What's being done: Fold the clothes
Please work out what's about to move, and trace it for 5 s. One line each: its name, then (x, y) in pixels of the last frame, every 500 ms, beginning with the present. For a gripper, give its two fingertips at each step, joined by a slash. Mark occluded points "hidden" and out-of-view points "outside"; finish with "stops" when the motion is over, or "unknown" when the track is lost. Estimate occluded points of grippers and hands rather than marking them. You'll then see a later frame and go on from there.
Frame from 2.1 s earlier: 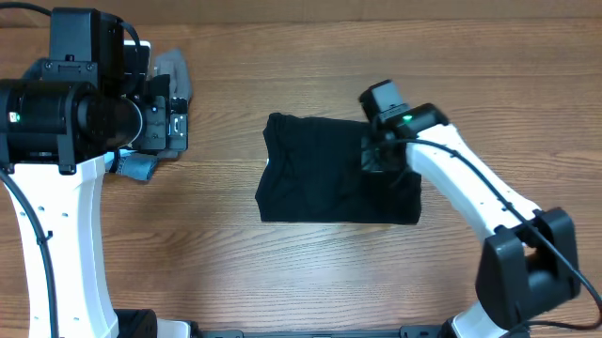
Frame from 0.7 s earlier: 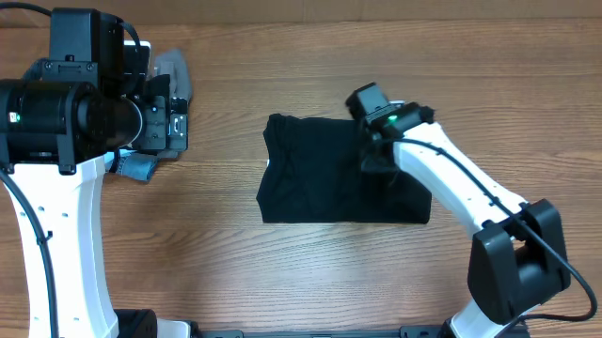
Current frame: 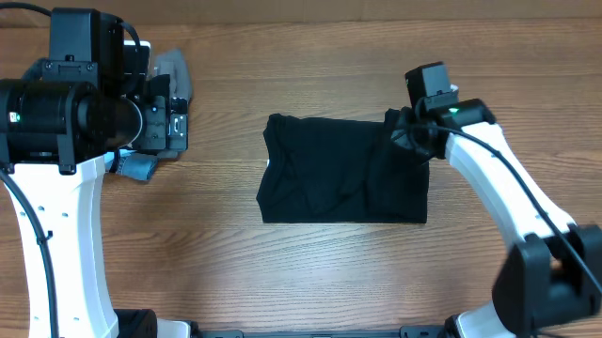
robot's left gripper: (113, 128)/(179, 127) (114, 128)/(179, 127) (114, 127)/(179, 127) (114, 128)/(179, 127) (114, 127)/(179, 127) (114, 128)/(179, 127) (114, 127)/(179, 127) (114, 127)/(179, 127) (126, 114)/(189, 111) (203, 138)/(246, 132) (258, 163)/(283, 156)
robot's right gripper: (410, 139)/(411, 139) (357, 156)/(357, 156) (378, 177)/(390, 180) (381, 208)/(384, 209) (387, 136)/(391, 138) (365, 143)/(369, 146) (400, 190)/(406, 193) (399, 212)/(401, 213) (400, 172)/(421, 180) (391, 170)/(431, 185) (395, 171)/(433, 190)

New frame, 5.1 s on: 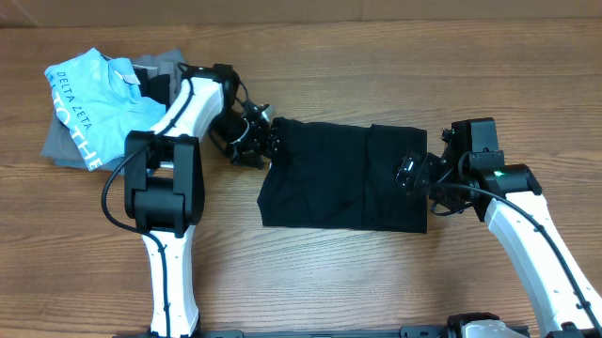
black garment: (344, 177) (349, 178) (334, 185) (306, 180) (298, 178) (298, 178) (298, 178) (298, 178) (298, 178) (300, 178) (306, 178)
robot's left gripper: (264, 166)/(288, 160) (296, 169)/(311, 166) (286, 183)/(286, 183) (266, 143)/(267, 143) (306, 181)/(324, 187) (271, 141)/(284, 143) (313, 208)/(314, 208) (279, 170)/(283, 171) (199, 140)/(220, 139) (242, 177)/(256, 178) (247, 202)/(261, 203)
robot's right gripper: (395, 171)/(433, 190) (395, 171)/(433, 190) (395, 173)/(433, 192) (395, 172)/(433, 191) (395, 174)/(433, 193) (395, 172)/(433, 191) (395, 173)/(433, 192) (375, 159)/(410, 170) (337, 162)/(364, 163) (361, 163)/(362, 163) (364, 176)/(390, 184)

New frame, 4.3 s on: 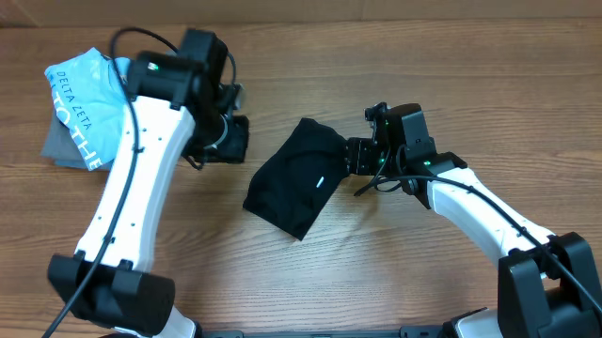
black garment: (298, 178) (304, 178) (310, 178) (316, 180) (320, 184) (322, 185) (326, 186) (328, 186) stops
robot's left gripper: (230, 162)/(245, 162) (246, 199)/(260, 199) (242, 199)/(255, 199) (232, 196)/(248, 196) (242, 188)/(263, 187) (267, 207)/(272, 206) (261, 220)/(262, 219) (276, 210)/(281, 210) (286, 221)/(303, 221) (292, 219)/(306, 221) (281, 226)/(293, 227)
robot's right gripper: (340, 154)/(356, 155) (372, 168)/(402, 177) (316, 209)/(340, 216) (311, 227)/(311, 227) (328, 242)/(331, 243) (329, 242)/(329, 242) (354, 230)/(366, 235) (332, 211)/(334, 211) (368, 224)/(380, 229) (366, 220)/(375, 223) (371, 237)/(374, 238)

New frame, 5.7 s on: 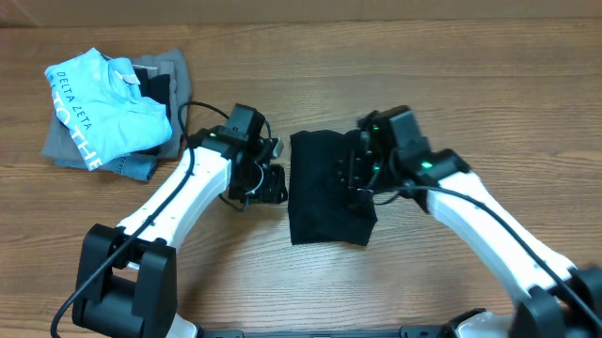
black garment: (332, 186) (332, 186) (339, 187) (348, 184) (354, 182) (343, 179) (343, 179) (343, 179) (354, 189) (392, 182) (400, 181)
robot's left gripper: (271, 198)/(286, 197) (270, 186)/(287, 186) (270, 185)/(288, 185) (278, 173)/(292, 174) (313, 153)/(325, 160) (290, 161)/(300, 164) (265, 141)/(292, 148) (272, 148)/(296, 155) (269, 150)/(298, 158) (300, 155)/(326, 162) (335, 176)/(359, 175)
robot's right gripper: (331, 173)/(347, 174) (317, 187)/(329, 187) (343, 190)/(344, 190) (368, 179)/(388, 181) (395, 199)/(416, 209) (398, 199)/(399, 200) (379, 188)/(388, 191) (330, 204)/(331, 204) (371, 227)/(371, 227) (432, 187)/(435, 189) (415, 197)/(422, 201)

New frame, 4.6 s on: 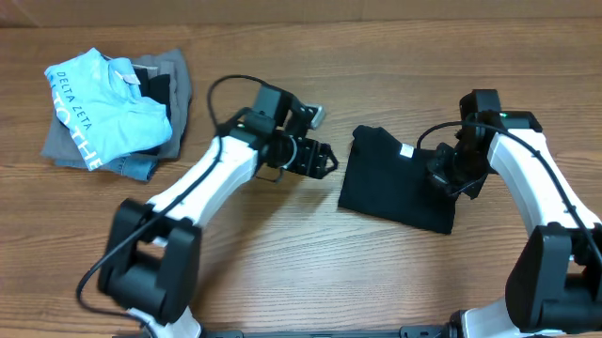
black garment: (400, 181) (400, 181) (400, 181) (368, 184) (263, 145) (159, 106) (114, 96) (108, 106) (104, 111) stops
robot's left gripper: (311, 159)/(338, 164) (342, 173)/(365, 172) (361, 176)/(375, 176) (333, 179)/(334, 179) (260, 78)/(261, 78) (124, 73)/(125, 72) (59, 122)/(72, 113) (48, 99)/(56, 94) (111, 121)/(126, 111) (125, 119)/(186, 112) (150, 141)/(214, 137)
robot's right gripper: (431, 186)/(434, 188) (414, 197)/(420, 202) (414, 196)/(420, 200) (418, 200)/(423, 203) (419, 193)/(423, 196) (419, 196)/(423, 199) (419, 196)/(423, 199) (418, 195)/(424, 199) (417, 192)/(424, 196) (450, 122)/(483, 126) (456, 154)/(509, 154)

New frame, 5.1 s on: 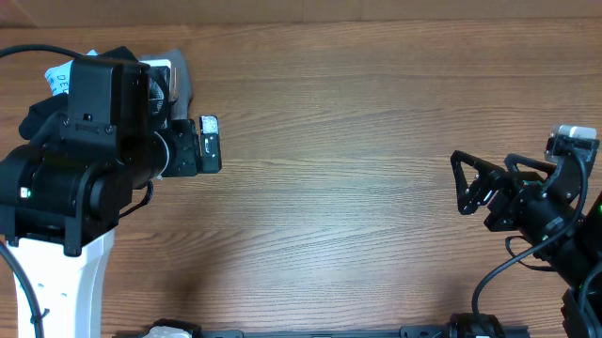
robot's left gripper: (151, 141)/(214, 136) (152, 140)/(215, 135) (152, 140)/(215, 135) (152, 140)/(215, 135) (152, 140)/(215, 135) (152, 140)/(215, 135) (143, 100)/(208, 96) (151, 186)/(209, 192) (171, 191)/(223, 200) (179, 196)/(227, 203) (179, 196)/(227, 203)
robot's right gripper: (454, 158)/(506, 159) (462, 155)/(521, 149) (444, 197)/(505, 179) (423, 207)/(475, 192) (416, 200)/(466, 186) stops

